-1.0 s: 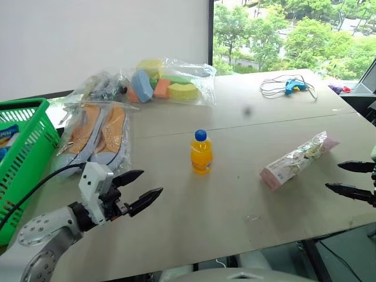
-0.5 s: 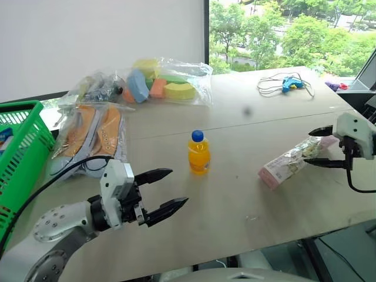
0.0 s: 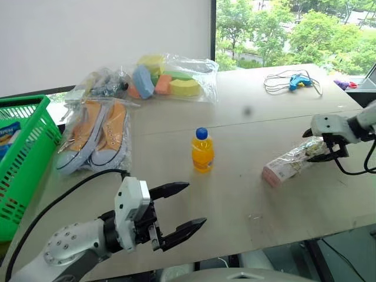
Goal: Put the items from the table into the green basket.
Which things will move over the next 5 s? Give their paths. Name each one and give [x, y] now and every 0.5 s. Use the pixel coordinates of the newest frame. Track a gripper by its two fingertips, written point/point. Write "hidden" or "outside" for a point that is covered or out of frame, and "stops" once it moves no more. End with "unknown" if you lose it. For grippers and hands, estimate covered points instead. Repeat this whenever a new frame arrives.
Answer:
pink and white snack package: [301, 158] [307, 164] [298, 143] [241, 58] [163, 44] [144, 50] [126, 55] hidden hidden hidden hidden
orange drink bottle with blue cap: [203, 152] [208, 151] [208, 151] [206, 151] [213, 151] [213, 150] [213, 150] [216, 150] [219, 151] [213, 151] [208, 151]
left gripper: [190, 184]/[207, 219] [194, 176]/[212, 214] [188, 159]/[206, 190] [167, 94]/[191, 102] [170, 70]/[197, 70] [155, 63]/[174, 61] [141, 56]/[151, 51] outside outside outside outside
right gripper: [302, 137]/[306, 160] [303, 147]/[311, 170] [303, 138]/[301, 145] [257, 72]/[253, 77] [192, 58]/[187, 63] [189, 66]/[183, 78] [186, 74]/[179, 93] [169, 70]/[163, 98] [170, 76]/[161, 100] [191, 80]/[183, 101] [211, 83]/[203, 103]

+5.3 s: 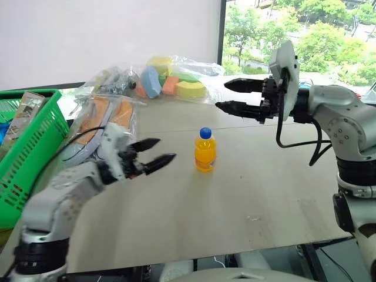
pink and white snack package: [18, 127] [13, 131] [7, 131] [16, 125] [39, 119] [25, 122] [25, 122] [25, 122] [23, 124] [13, 131] [4, 137]
orange drink bottle with blue cap: [205, 152] [201, 151] [182, 138] [109, 118] [13, 122] [3, 140] [3, 134] [3, 129] [4, 126] hidden hidden
left gripper: [160, 139]/[176, 155] [188, 146]/[201, 159] [182, 133]/[196, 143] [106, 109]/[120, 112] [6, 104]/[16, 102] [0, 122]/[4, 119] [1, 121]/[9, 120] [1, 121]/[14, 122] [20, 115]/[42, 121] [108, 114]/[129, 122] [167, 120]/[188, 129]
right gripper: [224, 85]/[215, 104] [231, 88]/[221, 108] [227, 94]/[218, 115] [197, 96]/[190, 119] [163, 85]/[157, 110] [166, 82]/[156, 106] [178, 84]/[168, 106] [190, 85]/[180, 106] [201, 87]/[192, 107] [225, 99]/[215, 115] [247, 107]/[237, 122]

